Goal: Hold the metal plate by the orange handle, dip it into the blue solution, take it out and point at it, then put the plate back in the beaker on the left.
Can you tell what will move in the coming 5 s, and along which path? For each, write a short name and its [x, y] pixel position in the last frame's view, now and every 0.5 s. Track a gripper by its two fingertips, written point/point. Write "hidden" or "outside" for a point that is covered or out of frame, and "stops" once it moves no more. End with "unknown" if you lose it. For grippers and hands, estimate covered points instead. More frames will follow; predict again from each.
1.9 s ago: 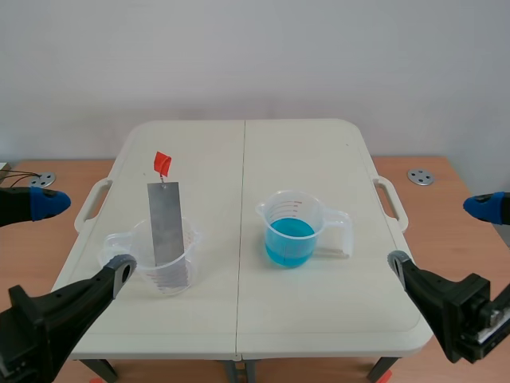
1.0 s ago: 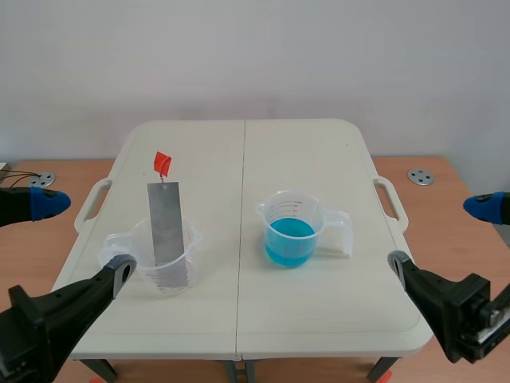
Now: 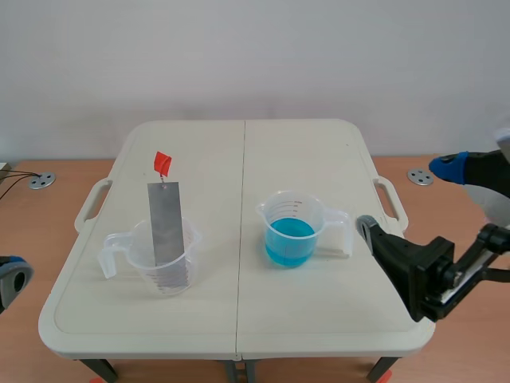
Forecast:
robot's left gripper: [22, 269]/[22, 269] [7, 314]/[7, 314] outside stops
robot's right gripper: [373, 219]/[443, 170] [292, 199]/[357, 145] [243, 181]/[306, 126] [193, 184]/[256, 127] [199, 188]/[255, 145] [180, 185]/[232, 146] [158, 180]/[208, 142] [142, 174]/[187, 143] [157, 173]/[190, 150] [164, 161]/[178, 151] [170, 157]/[171, 156]

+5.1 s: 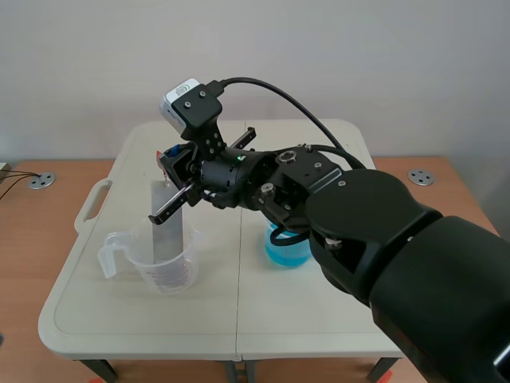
metal plate with orange handle: [168, 227] [158, 227] [156, 227] [134, 207] [121, 190] [142, 160] [208, 124] [284, 108] [307, 112] [317, 116] [317, 116]
robot's left gripper: outside outside outside outside outside outside outside outside [43, 223]/[43, 223] [145, 146]/[145, 146] [218, 159]/[218, 159]
robot's right gripper: [169, 156]/[170, 155] [143, 165]/[144, 164] [140, 175]/[141, 174] [127, 140]/[128, 139] [100, 114]/[102, 112] [129, 77]/[131, 75] [207, 32]/[209, 30] [307, 19]/[308, 17] [344, 29]/[345, 27] stops

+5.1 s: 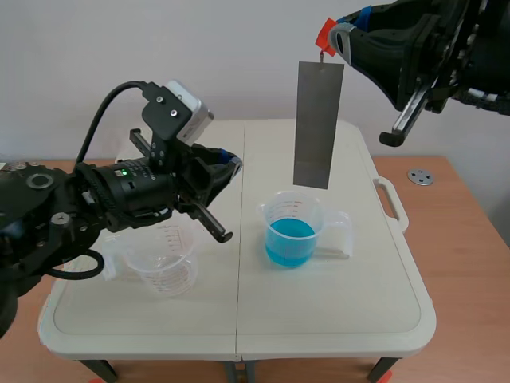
metal plate with orange handle: [317, 116] [316, 116] [316, 116] [315, 116] [315, 116] [316, 116] [315, 119] [309, 135] [301, 157] [300, 181] [297, 201]
robot's left gripper: [232, 163]/[232, 163] [251, 165]/[251, 165] [249, 170]/[249, 170] [248, 171]/[248, 171] [212, 173]/[212, 173] [126, 188]/[126, 188] [52, 245]/[52, 245] outside outside outside outside
robot's right gripper: [344, 30]/[345, 28] [344, 30]/[345, 28] [344, 30]/[345, 28] [344, 30]/[345, 28] [344, 30]/[345, 28] [344, 30]/[345, 28] [343, 30]/[345, 28] [336, 59]/[337, 58] [324, 91]/[325, 89] [312, 120]/[313, 119] [301, 154]/[302, 153]

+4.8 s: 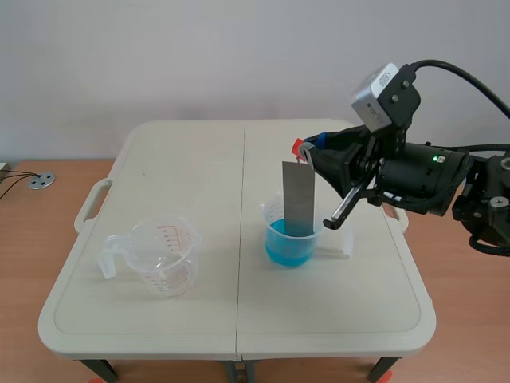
metal plate with orange handle: [299, 199] [295, 204] [295, 204] [296, 204] [296, 204] [296, 204] [295, 204] [288, 195] [292, 167] [297, 139] [302, 129]
robot's left gripper: outside outside outside outside outside outside outside outside outside outside [59, 217]/[59, 217]
robot's right gripper: [308, 146]/[309, 144] [301, 155]/[302, 153] [301, 156]/[302, 155] [301, 156]/[302, 155] [301, 155]/[302, 154] [301, 155]/[302, 154] [301, 154]/[302, 153] [303, 145]/[304, 144] [306, 106]/[307, 105] [314, 72]/[315, 70] [320, 59]/[321, 58]

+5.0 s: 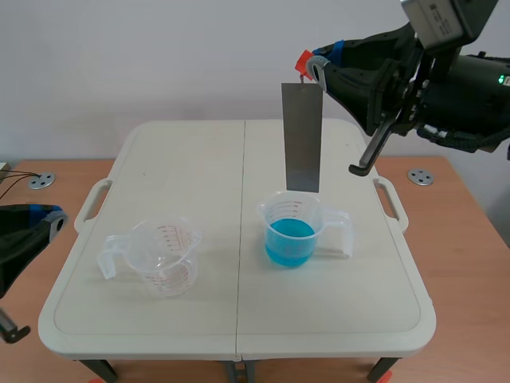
metal plate with orange handle: [302, 129] [292, 118] [291, 119] [290, 120] [292, 120] [292, 120] [292, 120] [291, 118] [283, 111] [243, 110] [185, 117]
robot's left gripper: [59, 217]/[59, 217] [145, 157]/[145, 157] [193, 175]/[193, 175] [214, 174]/[214, 174] [226, 179]/[226, 179] [226, 171]/[226, 171] [170, 178]/[170, 178] [73, 206]/[73, 206] outside outside outside
robot's right gripper: [320, 59]/[321, 58] [315, 40]/[316, 38] [315, 39]/[316, 38] [315, 41]/[316, 39] [315, 42]/[316, 40] [315, 42]/[316, 40] [315, 42]/[316, 40] [315, 40]/[316, 39] [311, 21]/[312, 19] [256, 24]/[258, 22] [175, 23]/[177, 21]

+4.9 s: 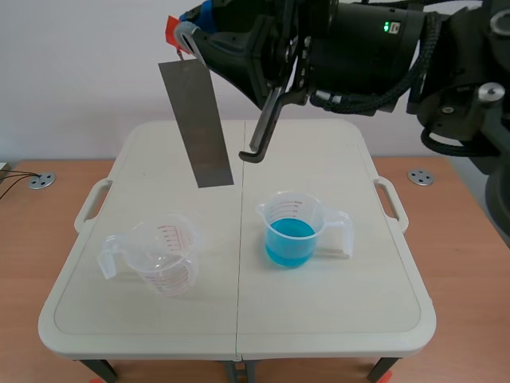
metal plate with orange handle: [197, 114] [139, 127] [108, 144] [111, 151] [119, 151] [127, 162] [141, 184] [148, 202] [155, 220] [154, 231] [154, 235]
robot's right gripper: [190, 27]/[191, 24] [122, 27]/[123, 25] [86, 49]/[87, 46] [91, 58]/[92, 56] [94, 62]/[95, 60] [114, 82]/[115, 80] [137, 111]/[138, 109] [152, 148]/[153, 146] [153, 161]/[154, 159] [144, 176]/[145, 174] [143, 185]/[144, 184]

